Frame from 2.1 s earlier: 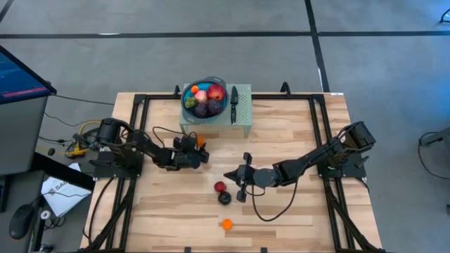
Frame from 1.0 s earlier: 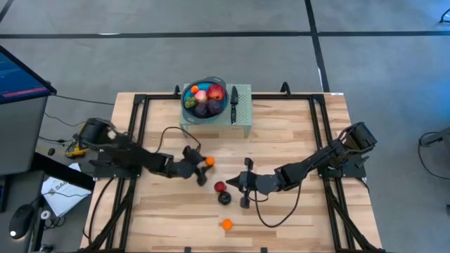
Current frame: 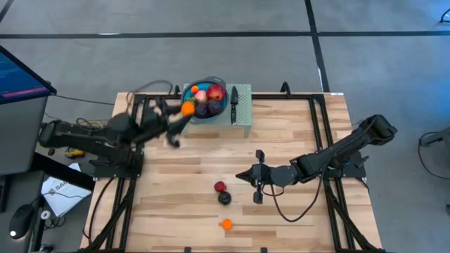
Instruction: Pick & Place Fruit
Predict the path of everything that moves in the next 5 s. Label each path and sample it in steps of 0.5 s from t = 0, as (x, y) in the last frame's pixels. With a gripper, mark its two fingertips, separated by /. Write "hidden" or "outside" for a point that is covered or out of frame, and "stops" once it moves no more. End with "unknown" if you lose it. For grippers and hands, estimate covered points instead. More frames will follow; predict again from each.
small orange fruit: (188, 108) (195, 84) (198, 83) (199, 87) (202, 87) stops
robot's left gripper: (190, 106)/(193, 114) (196, 80)/(201, 85) (197, 83)/(203, 87) (196, 86)/(203, 90) (196, 86)/(203, 91) (191, 103)/(192, 113) (197, 168)/(195, 177) (196, 187)/(196, 195) (199, 197)/(200, 204) stops
robot's right gripper: (236, 177)/(236, 177) (236, 176)/(236, 176) (235, 176)/(235, 176) (235, 176)/(235, 176) (236, 176)/(236, 176) (228, 180)/(228, 180) (232, 182)/(232, 182) (236, 202)/(236, 201) (227, 194)/(224, 183) (218, 193)/(214, 181) (219, 192)/(216, 181)

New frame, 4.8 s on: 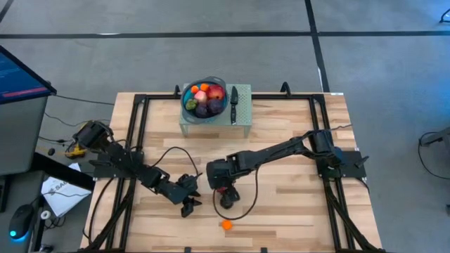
small red fruit: (220, 187) (220, 187) (220, 187) (218, 186) (215, 187) (212, 186) (210, 184) (210, 184) (208, 177) (205, 169) (204, 164)
robot's left gripper: (200, 197)/(201, 204) (200, 197)/(201, 204) (200, 197)/(202, 204) (203, 195)/(202, 204) (211, 178)/(209, 193) (214, 175)/(211, 192) (214, 177)/(211, 191) (213, 178)/(211, 189) (208, 177)/(208, 187) (206, 161)/(207, 166) (206, 159)/(206, 165)
robot's right gripper: (220, 194)/(216, 182) (218, 193)/(215, 182) (219, 193)/(216, 184) (218, 191)/(215, 183) (216, 193)/(212, 187) (212, 188)/(208, 183) (211, 187)/(205, 181) (211, 184)/(203, 175) (227, 178)/(225, 163) (216, 186)/(220, 173) (206, 174)/(212, 162)

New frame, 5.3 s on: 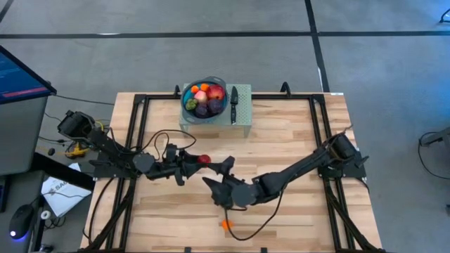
small red fruit: (204, 161) (204, 162) (204, 163) (212, 169) (216, 153) (203, 108) (201, 96) stops
robot's left gripper: (205, 158)/(206, 164) (206, 159)/(206, 165) (206, 159)/(206, 165) (206, 158)/(206, 167) (206, 160)/(208, 175) (205, 159)/(208, 173) (206, 160)/(208, 173) (206, 160)/(208, 173) (206, 160)/(208, 173) (206, 160)/(207, 174) (204, 176)/(203, 191)
robot's right gripper: (203, 176)/(205, 163) (202, 166)/(205, 154) (202, 166)/(203, 156) (209, 180)/(209, 171) (218, 163)/(217, 151) (199, 106)/(201, 96) (199, 102)/(201, 93) (200, 103)/(203, 93) (197, 100)/(200, 90) (199, 101)/(200, 93) (231, 148)/(231, 144)

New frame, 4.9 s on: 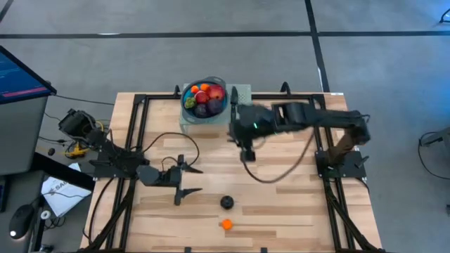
dark purple round fruit: (227, 202) (227, 202) (227, 202) (228, 200) (229, 194) (227, 177) (221, 171) (217, 167) (220, 171) (225, 180) (231, 188)
robot's left gripper: (204, 173)/(203, 188) (221, 191)/(220, 207) (233, 195)/(230, 213) (232, 196)/(229, 210) (230, 195)/(227, 204) (226, 167)/(225, 174) (220, 161)/(217, 167) (219, 161)/(216, 167) (219, 160)/(215, 167) (226, 173)/(223, 188) (219, 183)/(217, 199)
robot's right gripper: (226, 138)/(225, 133) (245, 177)/(246, 173) (252, 180)/(253, 177) (251, 176)/(253, 174) (250, 185)/(252, 182) (249, 195)/(255, 181) (219, 174)/(230, 158) (212, 172)/(220, 156) (212, 176)/(216, 165) (230, 186)/(228, 173) (230, 195)/(229, 183)

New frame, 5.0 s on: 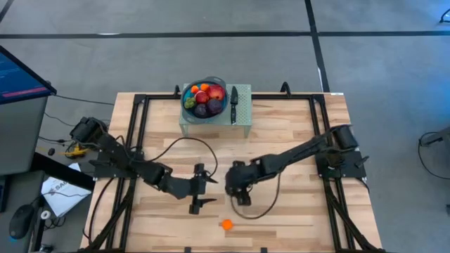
dark purple round fruit: (231, 188) (226, 191) (221, 193) (221, 193) (221, 193) (222, 196) (222, 193) (218, 183) (214, 174) (204, 118) (200, 99)
robot's left gripper: (219, 183)/(217, 199) (212, 189)/(212, 204) (210, 194)/(209, 209) (210, 190)/(212, 204) (219, 189)/(221, 205) (222, 184)/(227, 199) (226, 185)/(227, 201) (224, 188)/(224, 200) (220, 168)/(222, 181) (198, 89)/(205, 98) (196, 78)/(203, 85)
robot's right gripper: (230, 195)/(229, 183) (224, 203)/(223, 191) (222, 203)/(221, 188) (237, 193)/(237, 178) (239, 191)/(243, 177) (238, 192)/(242, 178) (238, 193)/(242, 179) (239, 194)/(242, 181) (238, 192)/(242, 178) (234, 184)/(239, 171) (232, 178)/(237, 166)

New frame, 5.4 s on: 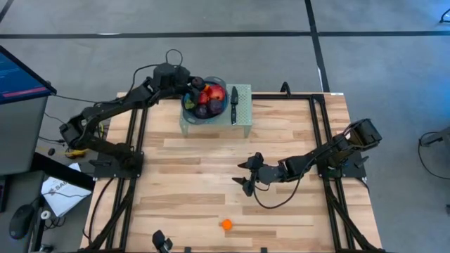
small orange fruit: (226, 224) (226, 224) (226, 224) (226, 224) (226, 224) (226, 224) (227, 225) (222, 213) (210, 175) (201, 110) (205, 99)
robot's left gripper: (198, 80)/(206, 87) (200, 81)/(207, 88) (201, 81)/(208, 89) (197, 77)/(204, 85) (202, 103)/(205, 114) (191, 163)/(192, 173) (187, 179)/(190, 187) stops
robot's right gripper: (232, 178)/(237, 166) (232, 178)/(237, 166) (232, 178)/(237, 167) (232, 178)/(237, 166) (235, 192)/(235, 178) (233, 224)/(224, 210) (231, 231)/(223, 220) (229, 232)/(224, 226) (208, 183)/(206, 177) (199, 104)/(201, 99) (201, 103)/(205, 94)

